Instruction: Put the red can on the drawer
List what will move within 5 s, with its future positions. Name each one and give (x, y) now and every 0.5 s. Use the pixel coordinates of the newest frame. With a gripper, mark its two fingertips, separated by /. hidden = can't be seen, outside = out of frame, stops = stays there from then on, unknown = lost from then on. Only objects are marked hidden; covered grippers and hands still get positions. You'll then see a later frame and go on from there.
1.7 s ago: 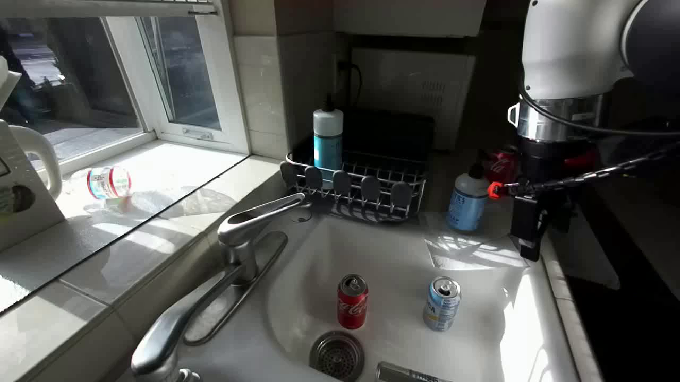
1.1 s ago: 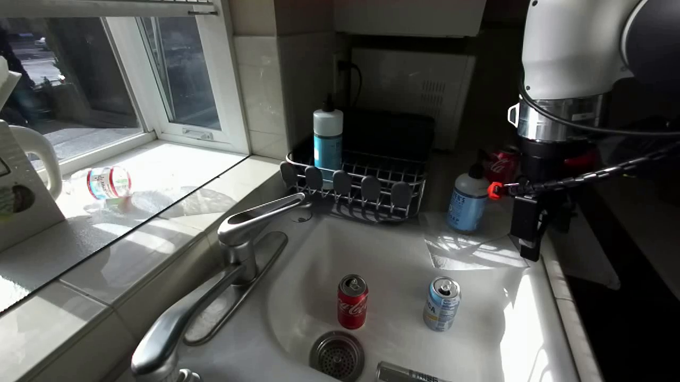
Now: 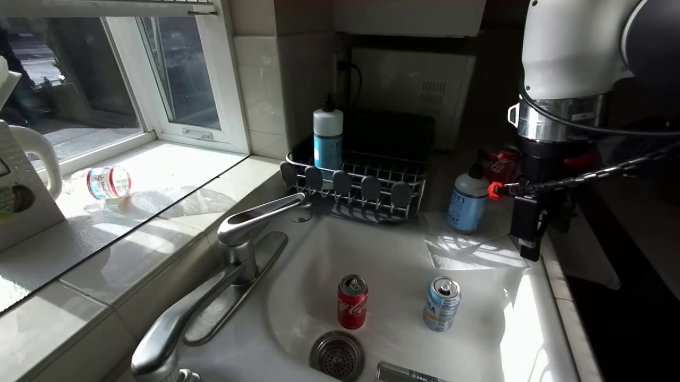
black robot gripper: (529, 258)/(521, 226) (514, 224)/(511, 199) (499, 191)/(501, 171) (499, 162)/(506, 148) (509, 137)/(521, 127) (520, 116)/(538, 110) (515, 115)/(536, 111) (501, 122)/(521, 118) (497, 124)/(516, 120) (498, 130)/(515, 126) (499, 145)/(514, 138)

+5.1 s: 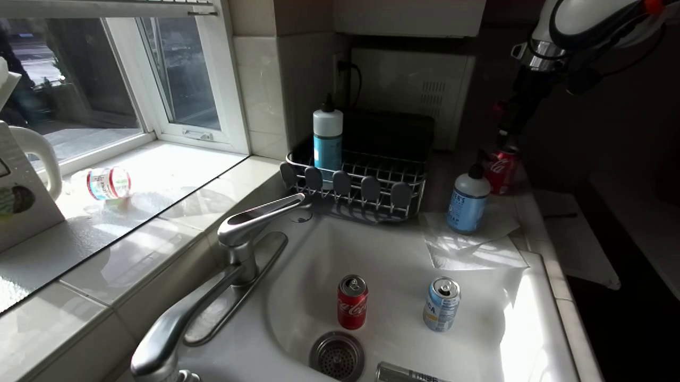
red soda can: (500, 170) (500, 170) (500, 170) (500, 170) (500, 169) (517, 166) (537, 162) (548, 164) (548, 171) (549, 178) (549, 182)
black robot gripper: (499, 147)/(514, 140) (500, 155)/(512, 146) (500, 161)/(508, 151) (500, 164)/(506, 155) (500, 164)/(506, 155) (517, 160)/(523, 152) (536, 155)/(544, 149) (546, 156)/(556, 152) (545, 164)/(558, 162) (543, 172)/(561, 172) (546, 168)/(566, 168)

